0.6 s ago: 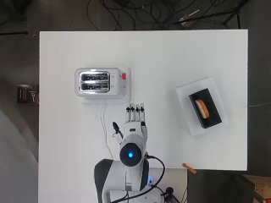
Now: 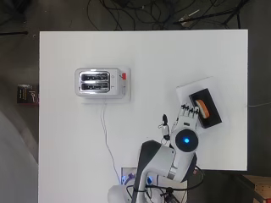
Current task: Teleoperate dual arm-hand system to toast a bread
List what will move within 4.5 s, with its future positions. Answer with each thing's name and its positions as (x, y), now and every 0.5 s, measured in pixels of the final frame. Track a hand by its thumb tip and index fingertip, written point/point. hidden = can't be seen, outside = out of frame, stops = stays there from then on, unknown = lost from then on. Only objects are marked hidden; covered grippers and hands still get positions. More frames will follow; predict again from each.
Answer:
slice of bread: (202, 109) hidden hidden hidden (151, 75) hidden hidden hidden hidden (95, 76)
five-fingered robot hand: (164, 115)/(183, 105) (183, 112)/(195, 104) (194, 107)/(201, 100) (176, 96)/(180, 87) (158, 84)/(159, 73) (113, 78)/(114, 69) (96, 78)/(96, 70) (98, 81)/(97, 74) (112, 84)/(111, 75) (126, 87)/(124, 77)

